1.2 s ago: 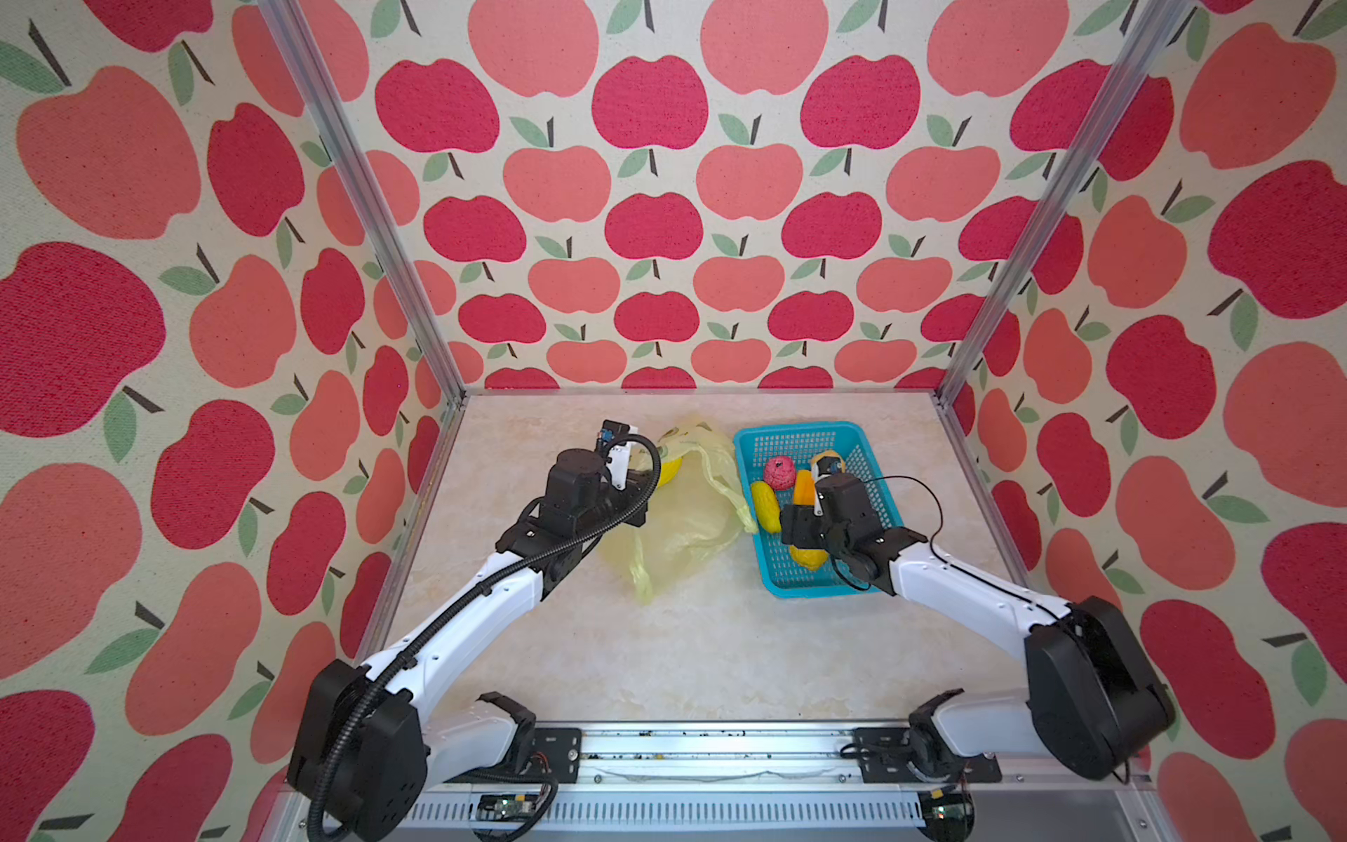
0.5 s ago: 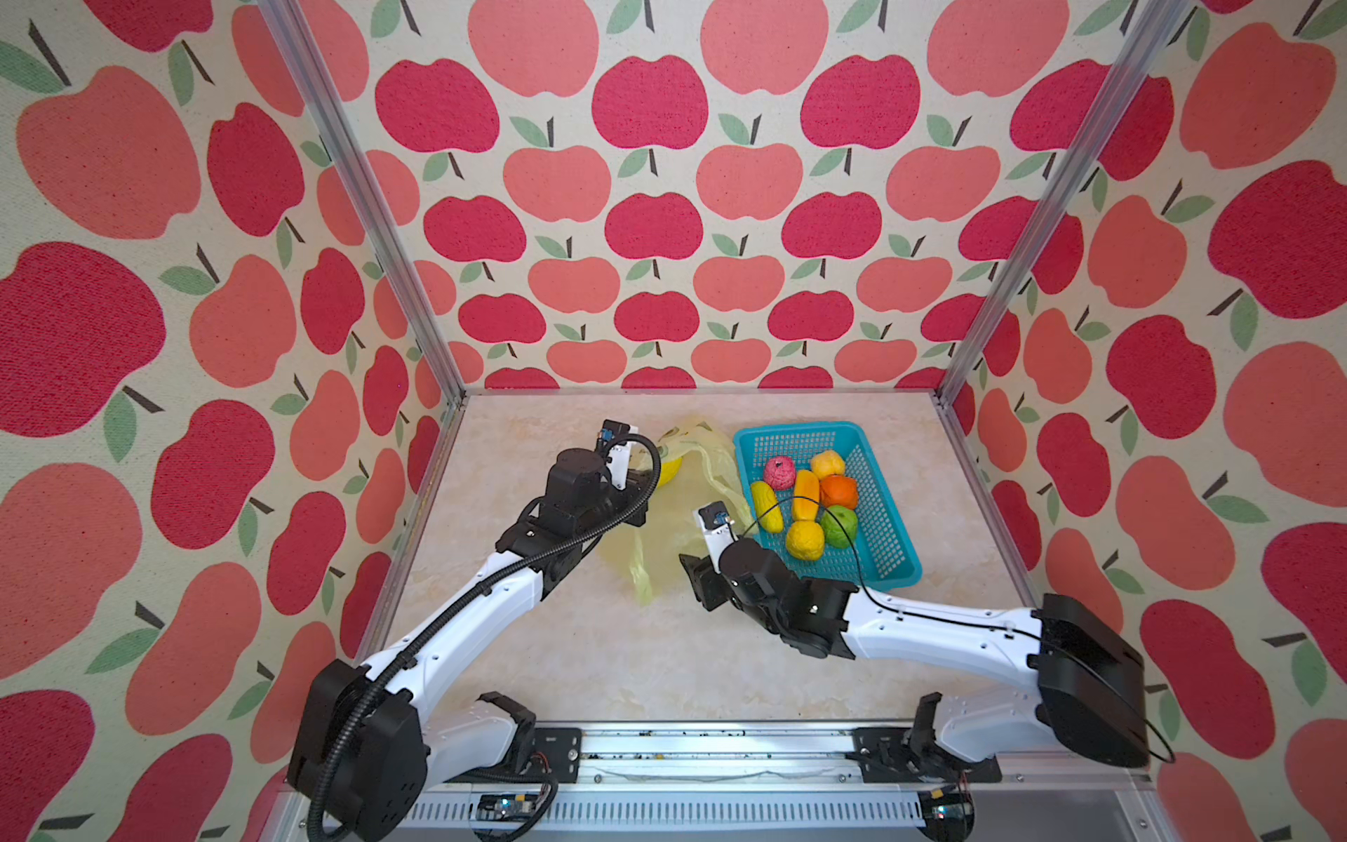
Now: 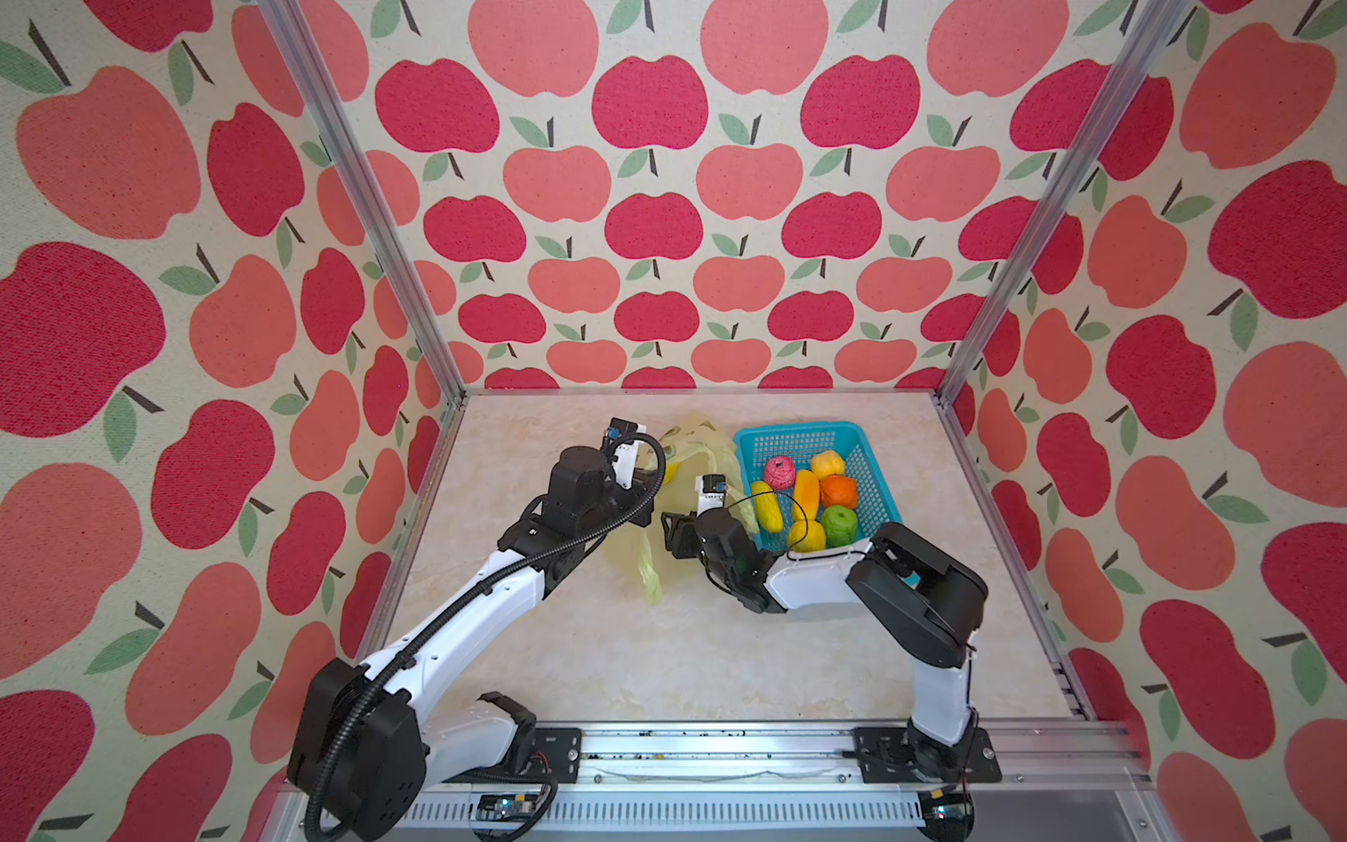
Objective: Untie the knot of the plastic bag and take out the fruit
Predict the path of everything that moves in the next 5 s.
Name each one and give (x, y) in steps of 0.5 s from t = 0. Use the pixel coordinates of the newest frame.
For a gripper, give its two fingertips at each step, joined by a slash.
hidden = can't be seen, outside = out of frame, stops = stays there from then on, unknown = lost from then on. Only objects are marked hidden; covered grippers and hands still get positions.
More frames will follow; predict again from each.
translucent yellow plastic bag: (673, 501) (682, 497) (679, 497) (677, 497) (675, 497) (671, 499) (671, 499) (671, 499) (674, 495) (680, 484) (685, 459)
large yellow mango: (665, 472) hidden hidden hidden (684, 491) (709, 503) (844, 503) (863, 528) (851, 543) (844, 556) (842, 553)
left gripper: (644, 486)/(652, 490) (663, 486)/(671, 490) (659, 485)/(667, 490) (650, 483)/(658, 487) (643, 482)/(651, 486) (638, 480)/(646, 484) (638, 482)/(646, 486) (638, 482)/(646, 486) (644, 476)/(653, 481) (659, 462)/(667, 467) (688, 425)/(695, 432)
right gripper: (663, 514)/(688, 507) (667, 486)/(688, 478) (663, 481)/(687, 473) (665, 492)/(689, 485) (672, 508)/(699, 501) (697, 524)/(730, 518) (830, 522)/(860, 521) (850, 539)/(878, 534) (844, 541)/(863, 529) (846, 541)/(853, 517) (871, 540)/(883, 511)

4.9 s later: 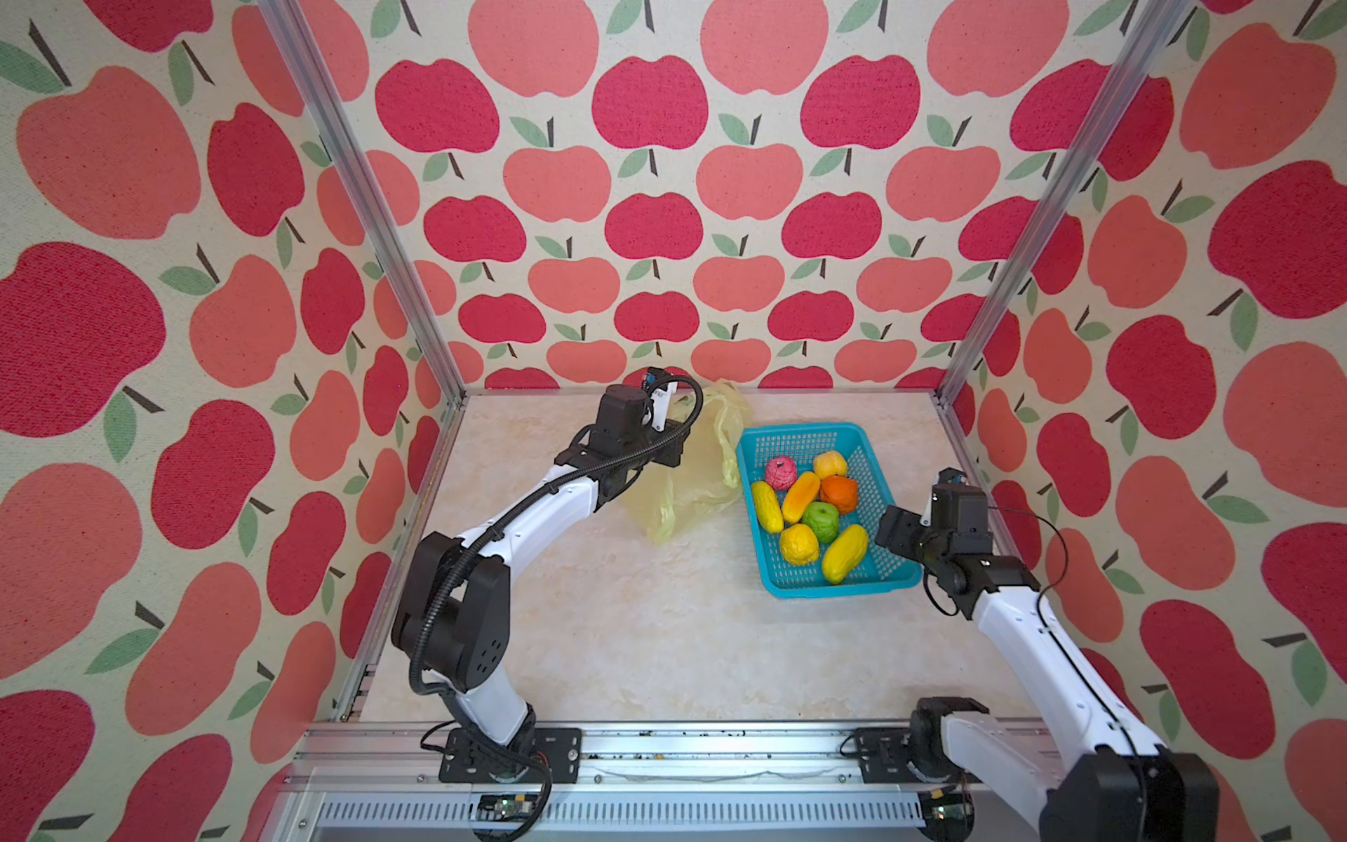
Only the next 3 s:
translucent yellow plastic bag: (686, 461) (672, 458) (634, 481) (602, 484) stops
teal plastic basket: (825, 507) (817, 505) (808, 503) (808, 503) (808, 503) (796, 502) (786, 501)
large yellow mango: (844, 554) (833, 552) (823, 552) (823, 552) (823, 552) (814, 552) (806, 552)
slim oblong yellow fruit: (766, 507) (761, 501) (756, 495) (756, 495) (756, 495) (751, 492) (746, 489)
green apple: (821, 520) (814, 517) (806, 516) (806, 516) (806, 516) (799, 517) (791, 517)
round yellow lemon: (798, 545) (789, 540) (779, 535) (779, 535) (779, 535) (770, 533) (762, 531)
left gripper: (684, 427)/(690, 434) (681, 414)/(692, 419) (577, 418)/(599, 419) (480, 510)/(510, 520) (502, 511)/(532, 511) (513, 508)/(542, 504) (513, 505)/(543, 501)
right gripper: (876, 539)/(888, 509) (854, 545)/(867, 516) (861, 536)/(877, 507) (925, 508)/(951, 477) (900, 524)/(917, 494) (874, 541)/(881, 509) (865, 544)/(872, 509)

